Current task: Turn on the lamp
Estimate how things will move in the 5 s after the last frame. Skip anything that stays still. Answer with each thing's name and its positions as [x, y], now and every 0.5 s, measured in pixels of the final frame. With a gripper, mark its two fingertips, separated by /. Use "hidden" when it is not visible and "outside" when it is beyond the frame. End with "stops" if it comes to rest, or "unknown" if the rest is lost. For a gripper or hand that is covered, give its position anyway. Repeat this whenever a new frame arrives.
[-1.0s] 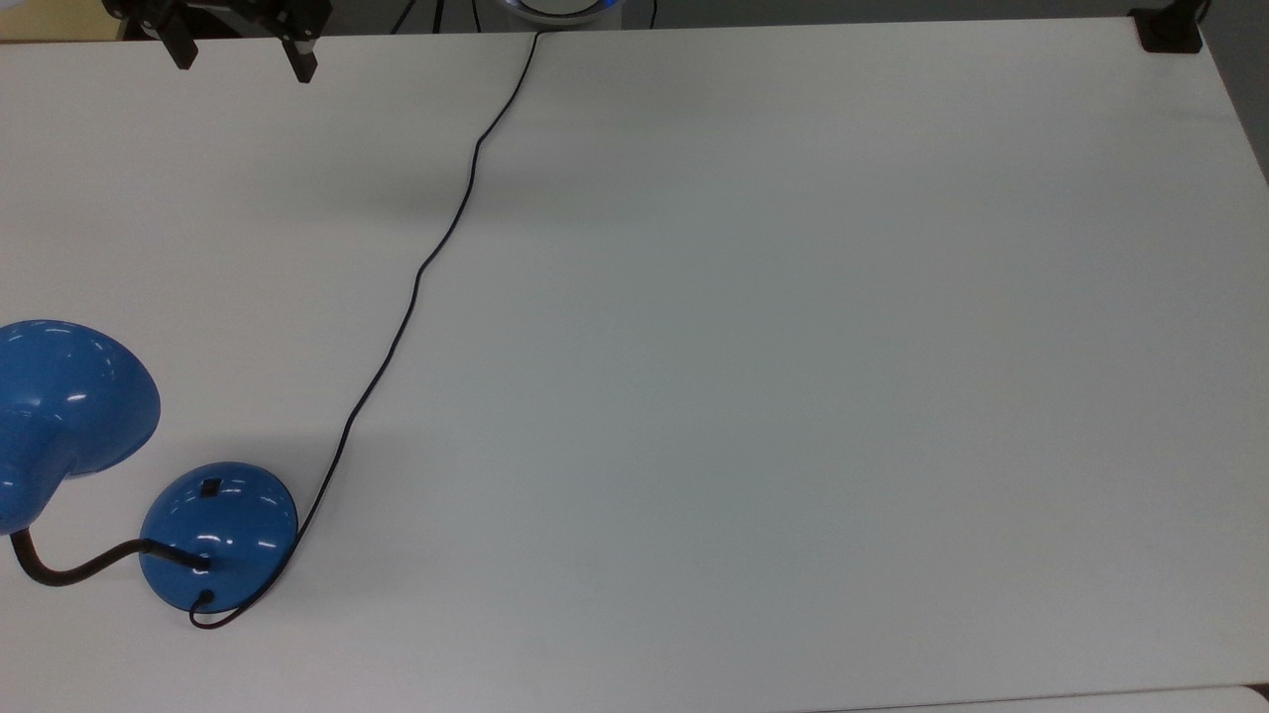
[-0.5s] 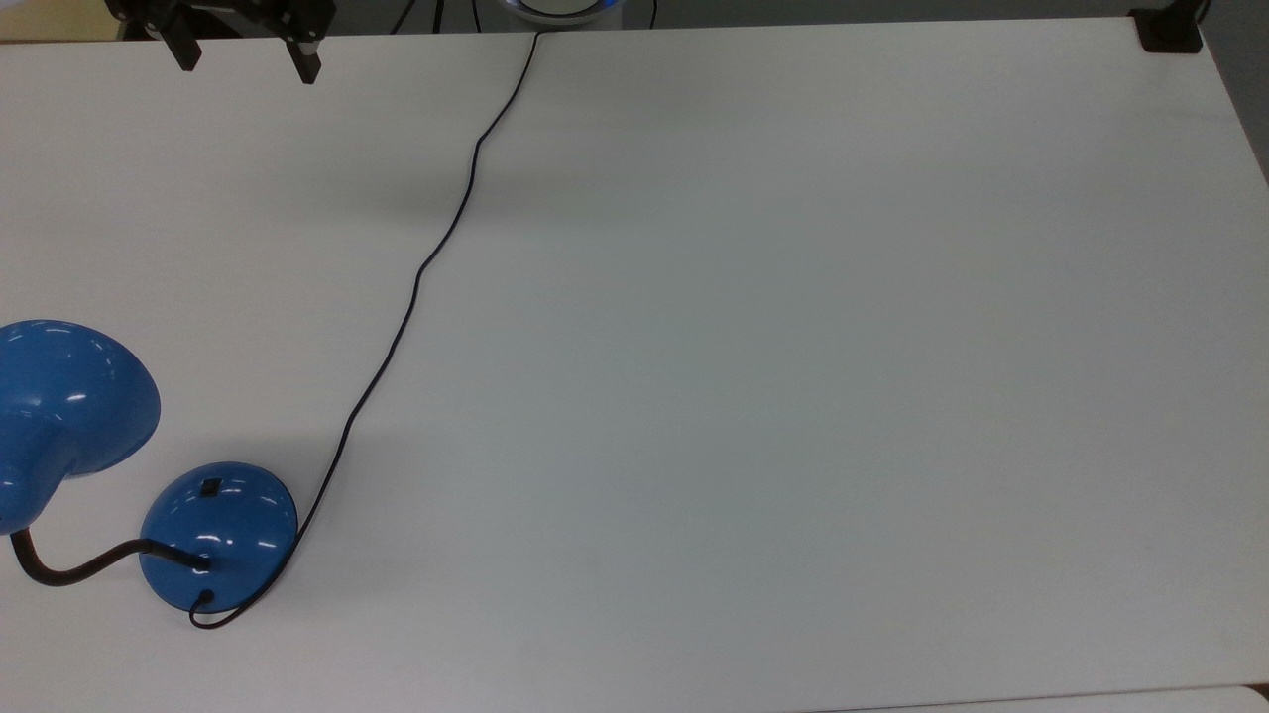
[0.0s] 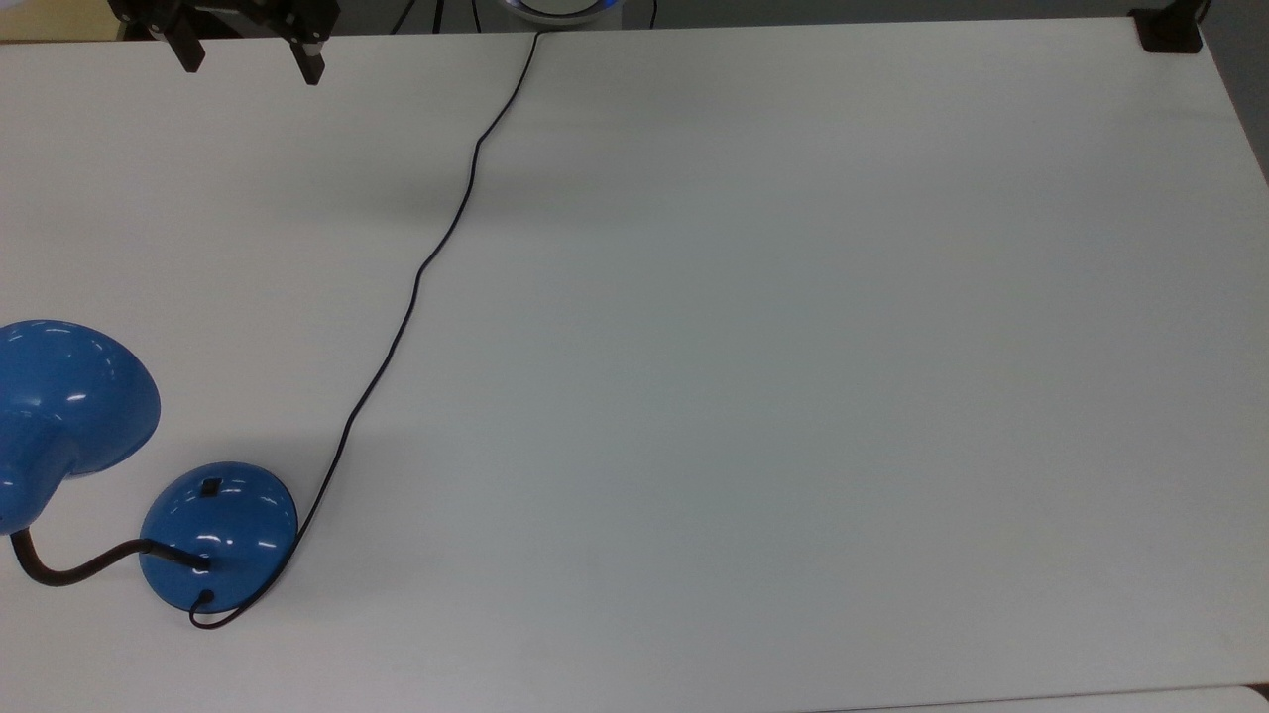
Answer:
gripper: [204, 68]/[310, 79] [204, 68]/[310, 79] [214, 75]/[321, 86] [237, 103]/[312, 107] [257, 221]/[260, 221] [233, 312]/[234, 312] [226, 379]/[228, 379] [215, 424]/[216, 424] [189, 455]/[191, 455] [187, 463]/[188, 463] [201, 474]/[203, 474]

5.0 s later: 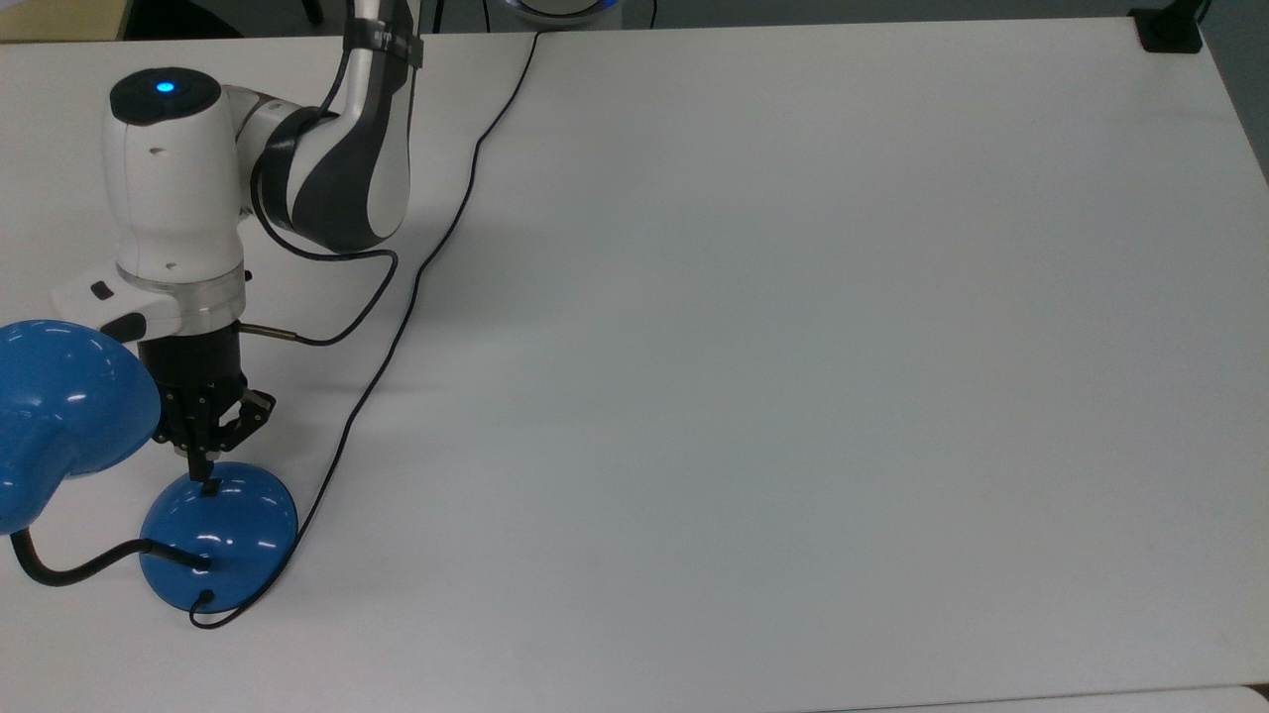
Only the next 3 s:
gripper: [202, 475]/[203, 475] [202, 489]/[204, 489] [205, 494]/[206, 494] [205, 494]/[207, 494] [209, 496]/[210, 496] [207, 497]/[209, 497] [270, 433]/[277, 434]

